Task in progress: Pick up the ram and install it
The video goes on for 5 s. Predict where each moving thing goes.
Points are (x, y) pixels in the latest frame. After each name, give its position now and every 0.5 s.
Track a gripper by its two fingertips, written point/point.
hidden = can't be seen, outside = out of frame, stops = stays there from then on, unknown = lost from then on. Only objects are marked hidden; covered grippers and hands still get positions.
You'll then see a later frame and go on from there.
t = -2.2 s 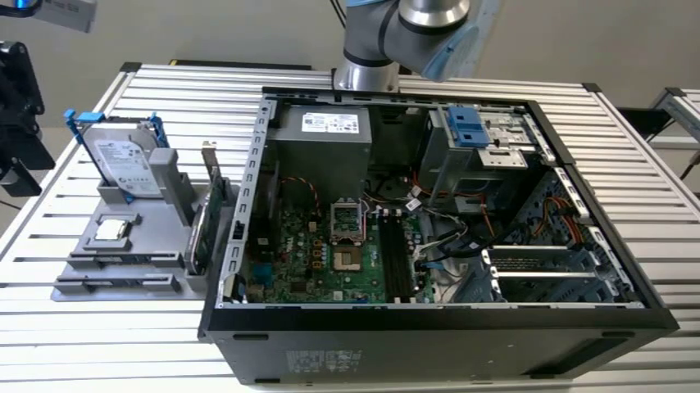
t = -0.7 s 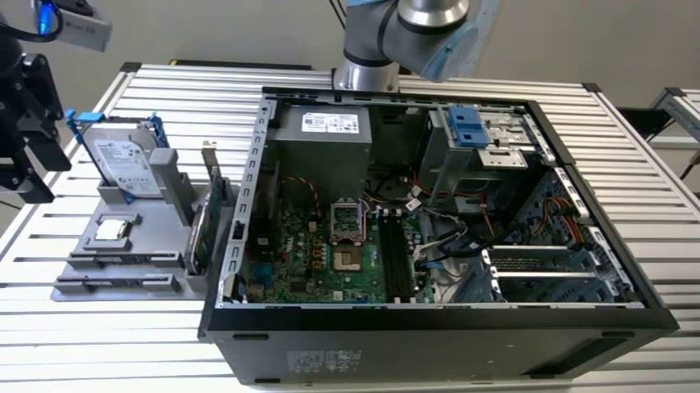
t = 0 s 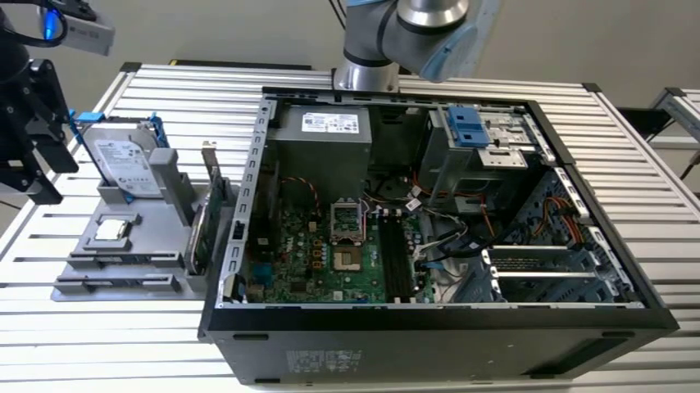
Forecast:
gripper: (71, 147)/(38, 211) (72, 147)/(39, 212) (72, 148)/(40, 212) (73, 149)/(41, 214) (75, 151)/(43, 216) (77, 155)/(45, 219) (79, 158)/(47, 222) (80, 162)/(49, 226) (82, 166)/(52, 229) (84, 170)/(54, 233) (86, 173)/(56, 236)

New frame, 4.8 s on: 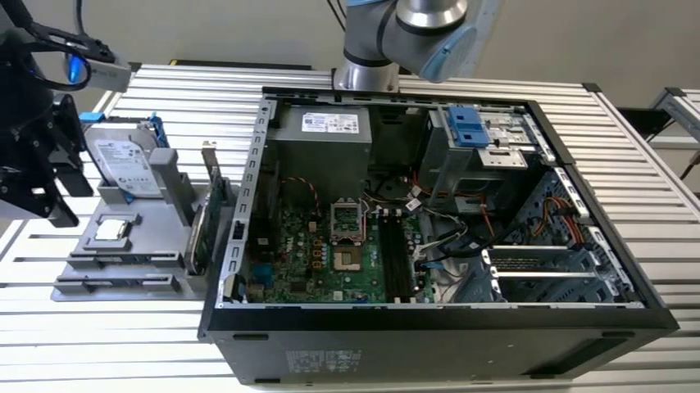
gripper: (85, 172)/(55, 235) (87, 175)/(57, 238) (88, 179)/(59, 241) (90, 182)/(61, 244) (91, 185)/(63, 247) (93, 188)/(65, 250) (95, 191)/(67, 253) (96, 194)/(68, 255) (98, 198)/(71, 259) (100, 200)/(73, 261) (101, 203)/(75, 263)

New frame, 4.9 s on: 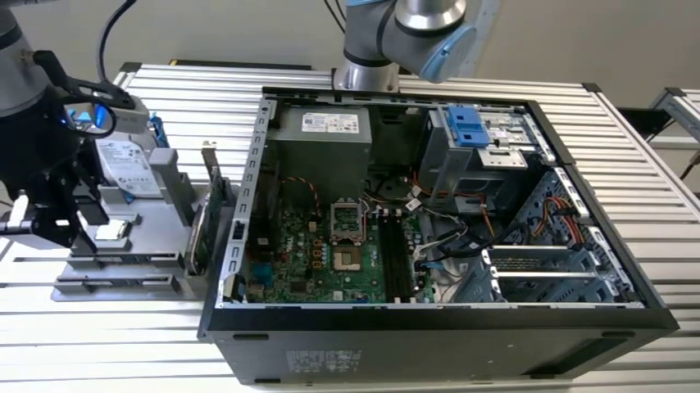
gripper: (101, 202)/(75, 263) (103, 204)/(77, 265) (104, 207)/(79, 267) (106, 210)/(81, 270) (107, 212)/(83, 272) (108, 213)/(84, 273) stops

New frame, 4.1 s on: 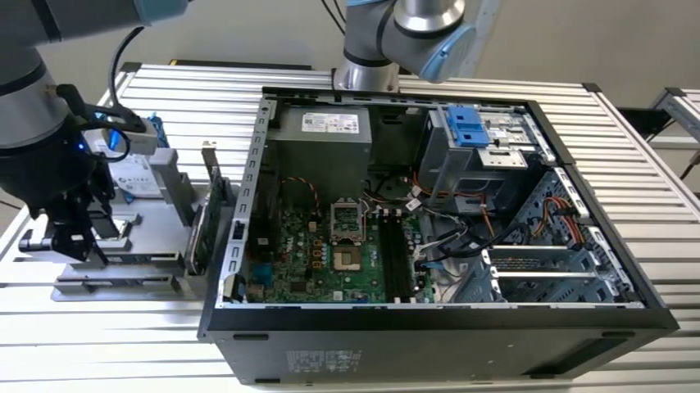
gripper: (111, 216)/(87, 275) (111, 217)/(87, 276) (110, 219)/(86, 277) (112, 221)/(89, 280) (114, 224)/(91, 283) (115, 227)/(93, 286) (117, 231)/(95, 289) (117, 234)/(95, 293) (117, 238)/(95, 297) (118, 242)/(97, 300) (120, 244)/(100, 303)

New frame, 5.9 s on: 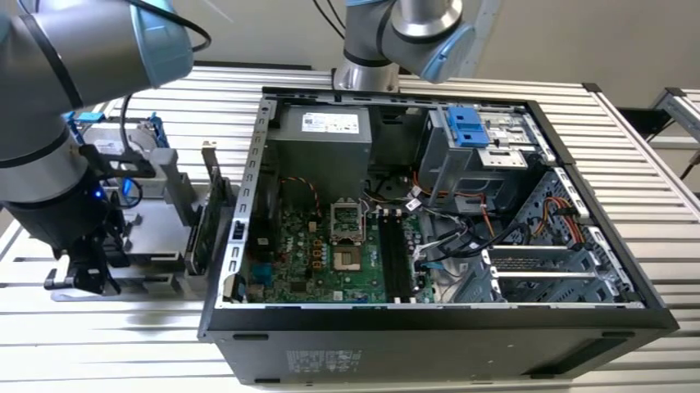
gripper: (121, 247)/(101, 305) (121, 249)/(102, 307) (122, 249)/(103, 307) (122, 250)/(103, 308) (123, 250)/(104, 308) (123, 250)/(104, 308) (118, 283)/(118, 283) stops

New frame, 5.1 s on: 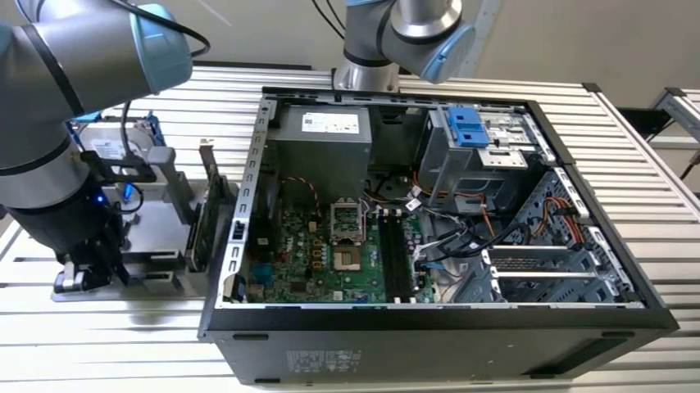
RAM stick: (115, 281) (113, 278) (110, 276) (107, 273) (104, 271) (101, 269) (100, 268) (98, 266) (96, 265) stops
gripper: (118, 282)/(118, 282) (116, 280)/(116, 280) (114, 277)/(114, 277) (111, 275)/(111, 275) (109, 272)/(109, 272) (107, 270)/(107, 270) (106, 269)/(106, 269) (105, 268)/(105, 268) (103, 266)/(103, 266) stops

